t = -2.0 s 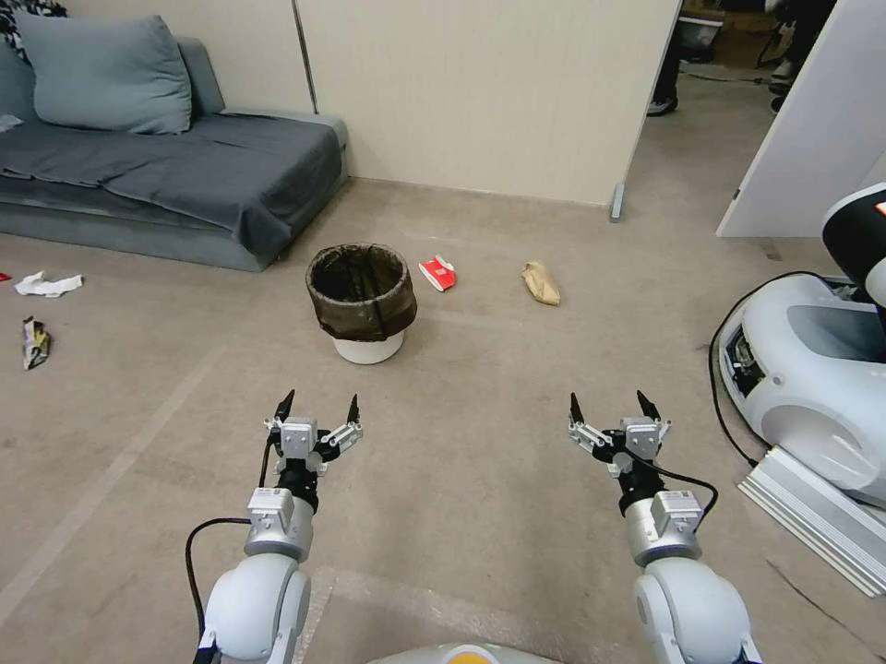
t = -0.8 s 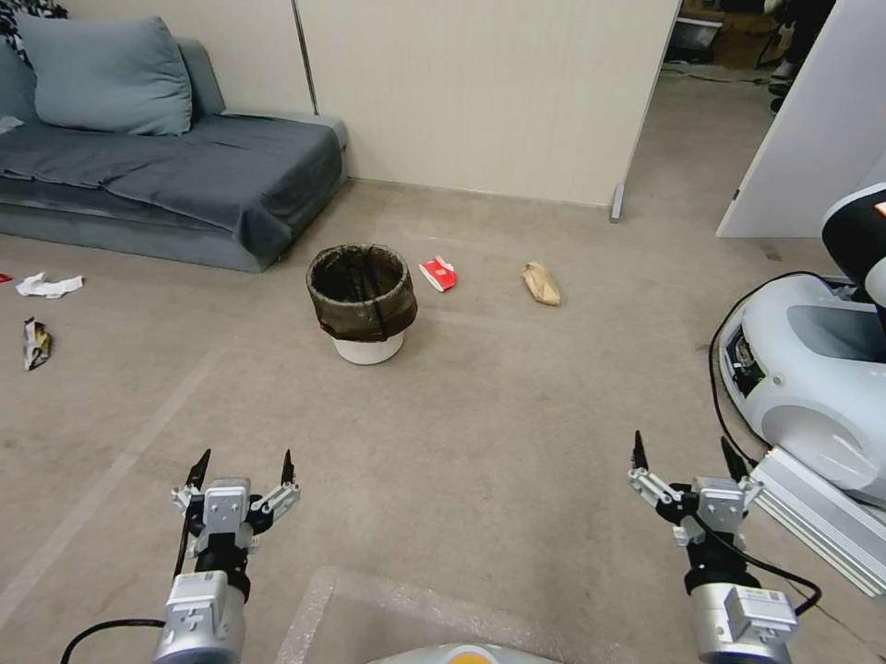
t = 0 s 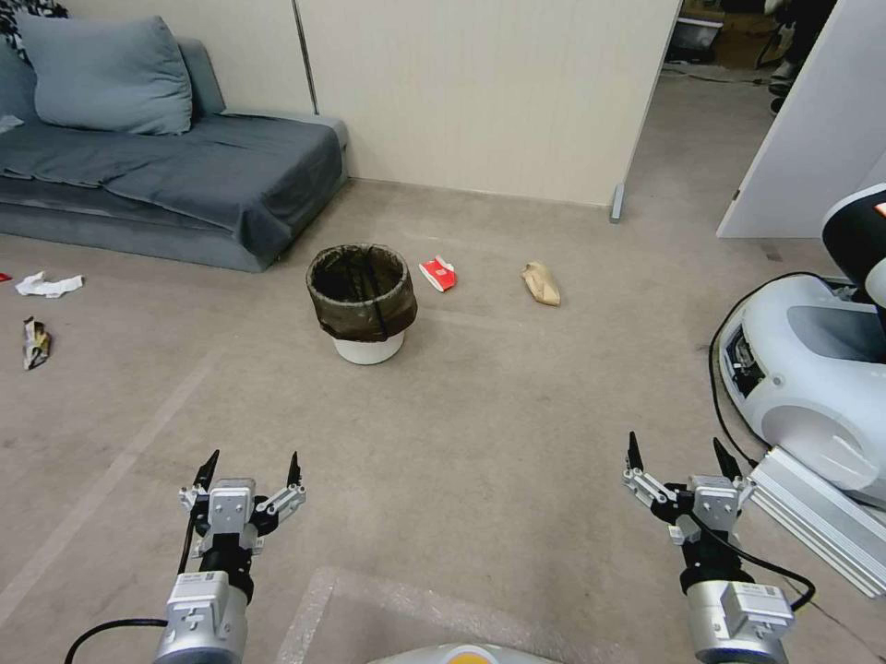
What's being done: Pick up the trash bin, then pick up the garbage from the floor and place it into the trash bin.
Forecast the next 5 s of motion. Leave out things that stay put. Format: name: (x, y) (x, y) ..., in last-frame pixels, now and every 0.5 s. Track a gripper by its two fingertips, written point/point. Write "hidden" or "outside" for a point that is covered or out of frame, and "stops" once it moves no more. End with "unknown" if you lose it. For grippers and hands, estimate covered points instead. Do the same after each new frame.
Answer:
trash bin with black liner: (363, 303) (363, 303) (360, 324) (353, 352) (347, 380) (341, 408) (335, 430) stops
crumpled brown paper bag: (541, 284) (541, 284) (548, 300) (554, 321) (560, 343) (566, 364) (572, 380) stops
red and white paper carton: (438, 274) (438, 274) (440, 289) (440, 309) (440, 329) (440, 349) (440, 364) stops
robot's left gripper: (216, 455)/(294, 454) (216, 453)/(295, 453) (218, 453)/(296, 453) (218, 453)/(296, 453) (217, 452)/(296, 452) (217, 452)/(296, 452) (212, 449)/(291, 448) (214, 404)/(285, 402) (220, 389)/(283, 386) (231, 388)/(290, 380) (237, 407)/(294, 399)
robot's right gripper: (713, 441)/(632, 435) (709, 439)/(629, 435) (710, 439)/(629, 435) (711, 439)/(630, 435) (709, 440)/(628, 436) (708, 440)/(627, 436) (711, 440)/(630, 434) (719, 445)/(638, 436) (708, 450)/(631, 440) (702, 456)/(627, 445) (693, 458)/(620, 447)

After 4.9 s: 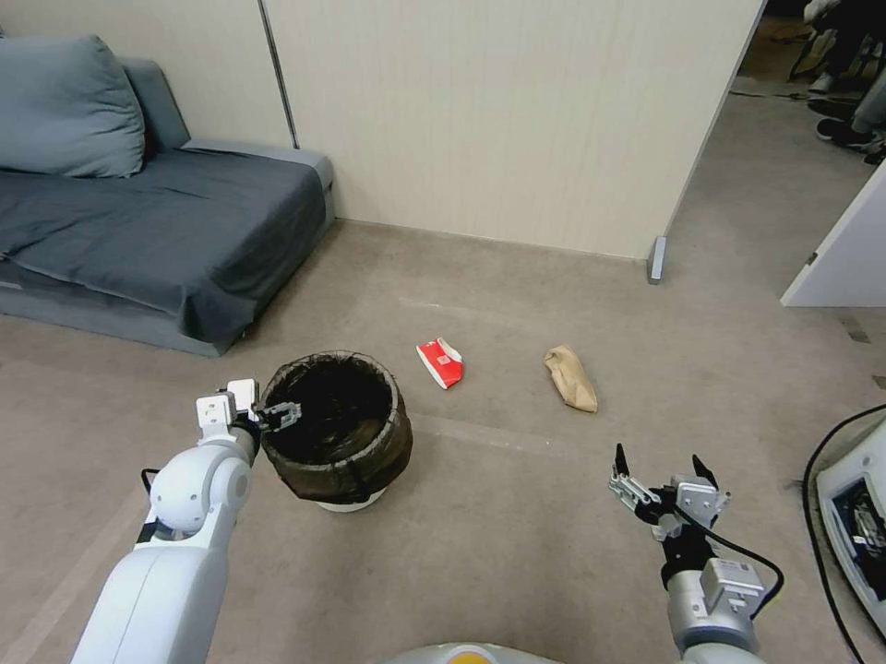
crumpled brown paper bag: (572, 380) (572, 380) (572, 380) (572, 380) (572, 380) (572, 380) (572, 380) (573, 385) (575, 395) (577, 407) (581, 422)
red and white paper carton: (440, 364) (440, 364) (440, 364) (440, 364) (440, 364) (440, 364) (440, 364) (440, 369) (441, 377) (441, 389) (439, 403)
robot's left gripper: (237, 404)/(294, 396) (242, 413)/(294, 405) (266, 416)/(285, 413) (271, 418)/(276, 417) (275, 406)/(277, 405) (272, 393)/(274, 393) stops
robot's right gripper: (694, 458)/(621, 447) (689, 459)/(616, 448) (686, 458)/(613, 448) (683, 457)/(611, 447) (699, 445)/(625, 434) stops

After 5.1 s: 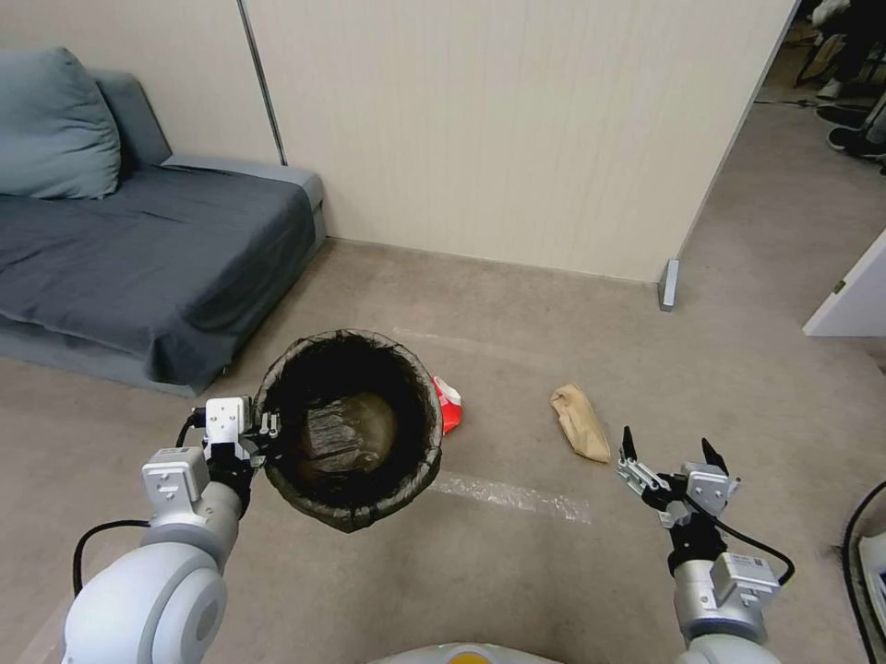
crumpled brown paper bag: (581, 425) (586, 440) (590, 454) (590, 454) (590, 454) (590, 454) (590, 454) (591, 453) (597, 433) (575, 390) (509, 320)
red and white paper carton: (439, 405) (440, 421) (439, 433) stops
robot's right gripper: (703, 441)/(628, 430) (702, 442)/(627, 430) (695, 442)/(622, 431) (672, 414)/(614, 407) (641, 431)/(594, 421) (624, 442)/(579, 434) (626, 462)/(581, 454) (613, 462)/(589, 458) (603, 461)/(602, 461) (613, 383)/(613, 383) (558, 295)/(557, 295)

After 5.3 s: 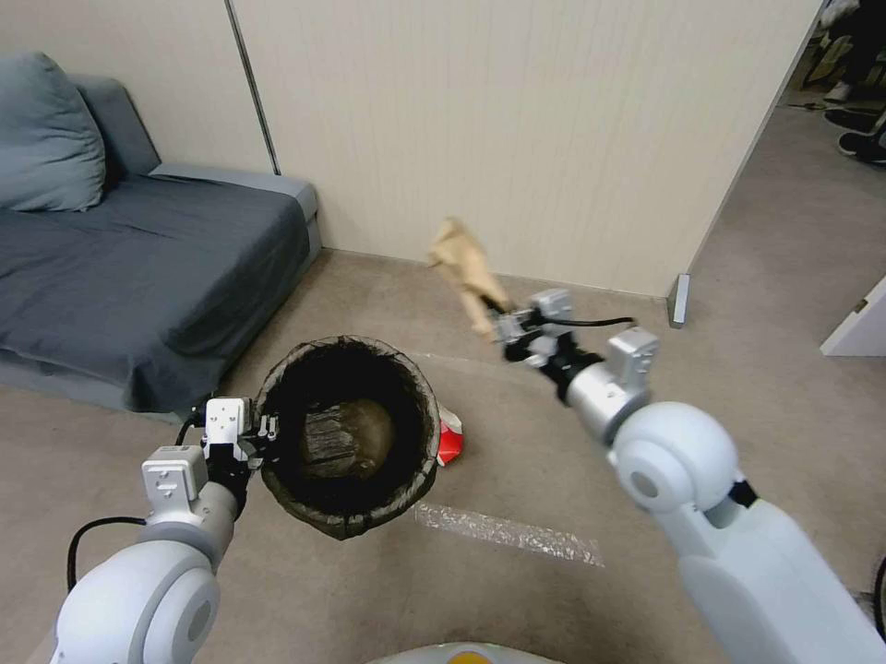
trash bin with black liner: (347, 436) (349, 435) (350, 435) (350, 435) (349, 435) (345, 434) (341, 434) (325, 441) (312, 449) stops
crumpled brown paper bag: (469, 278) (414, 334) (359, 390) (339, 427) (365, 432) (361, 430) (358, 430) (342, 436) (331, 443) stops
robot's left gripper: (270, 397)/(272, 397) (271, 396)/(273, 396) (274, 395)/(276, 395) (273, 396)/(276, 396) (273, 396)/(275, 396) (267, 395)/(269, 395) (265, 396)/(266, 396) (238, 401)/(240, 401) (229, 406)/(231, 406) (224, 414)/(226, 414) (228, 414)/(230, 414)
robot's right gripper: (463, 305)/(462, 305) (377, 387)/(376, 388) (356, 416)/(338, 428) (367, 384)/(315, 416) (406, 331)/(342, 367) (532, 275)/(470, 294) (609, 330)/(544, 336) (617, 357)/(550, 366) (570, 368)/(516, 380) (506, 388)/(462, 400) (479, 408)/(439, 423)

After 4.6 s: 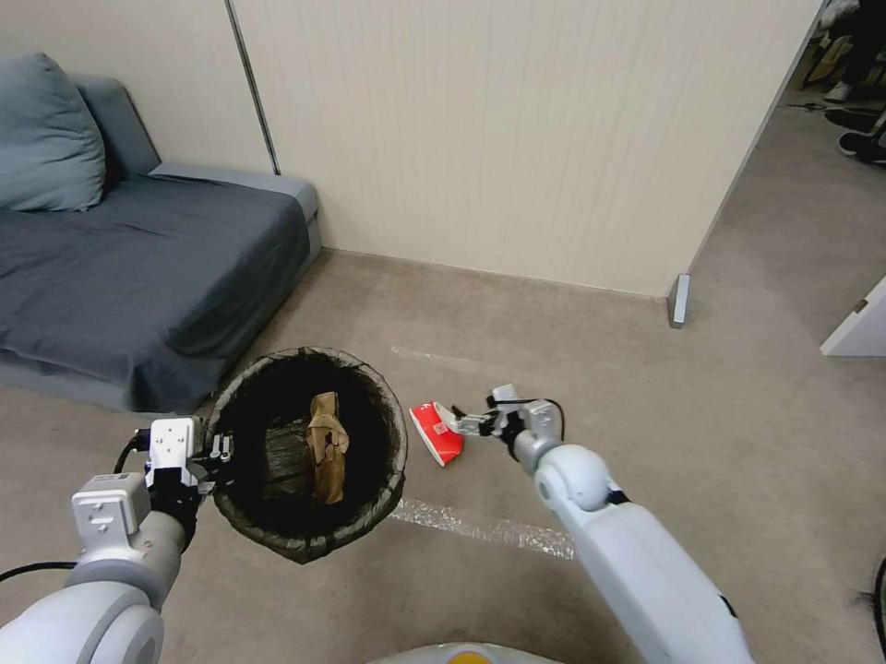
trash bin with black liner: (307, 454) (310, 455) (316, 456) (316, 462) (318, 463) (323, 463) (327, 462) (331, 461) (337, 461) (342, 462) (345, 462)
crumpled brown paper bag: (327, 447) (331, 448) (336, 451) (336, 455) (339, 456) (342, 458) (345, 456) (347, 455) (353, 455) stops
red and white paper carton: (439, 433) (439, 433) (439, 433) (439, 433) (439, 433) (443, 432) (480, 380) (516, 329) (453, 355) (389, 381) (343, 423)
robot's left gripper: (224, 414)/(226, 414) (229, 414)/(231, 414) (234, 418)/(236, 418) (234, 422)/(236, 421) (238, 422)/(240, 422) (242, 423)/(244, 423) (243, 427)/(245, 426) (250, 419)/(252, 419) (260, 412)/(261, 412) (265, 414)/(267, 414) (268, 414)/(269, 414)
robot's right gripper: (498, 393)/(455, 406) (479, 409)/(439, 425) (476, 405)/(439, 424) (469, 410)/(432, 429) (466, 418)/(439, 432) (462, 426)/(455, 429) (479, 412)/(479, 412) (530, 338)/(529, 338) (503, 294)/(502, 294) (420, 366)/(419, 367) (374, 418)/(373, 419)

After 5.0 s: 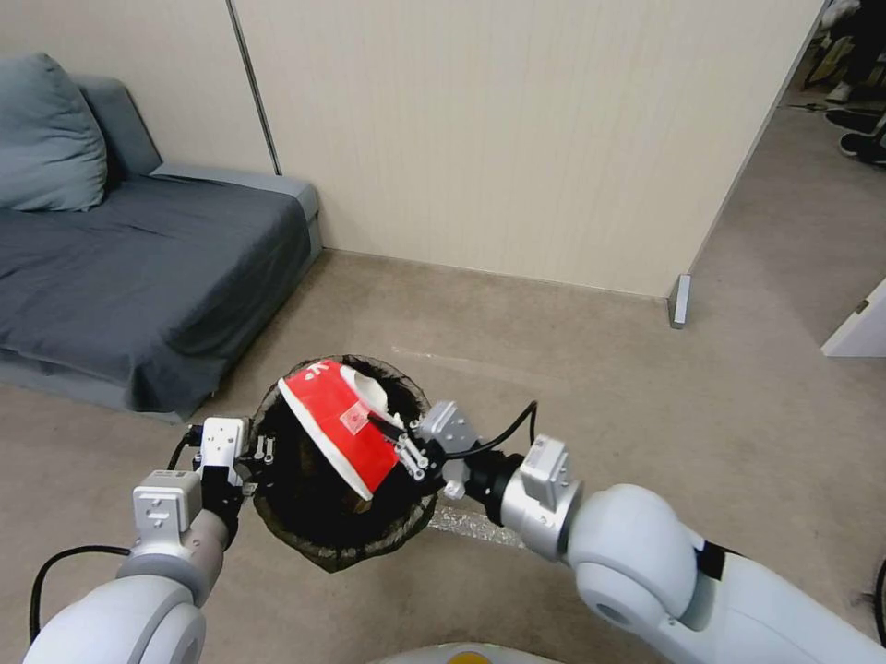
red and white paper carton: (343, 423) (361, 492) (360, 488) (354, 486) (352, 485) (354, 485) (358, 486) (362, 486) stops
robot's right gripper: (374, 418)/(373, 419) (375, 423)/(352, 447) (417, 379)/(363, 430) (562, 317)/(492, 344) (671, 364)/(591, 371) (688, 376)/(606, 380) (690, 388)/(609, 390) (689, 401)/(609, 401) (684, 407)/(605, 405) (681, 411)/(602, 409) (680, 414)/(602, 412)

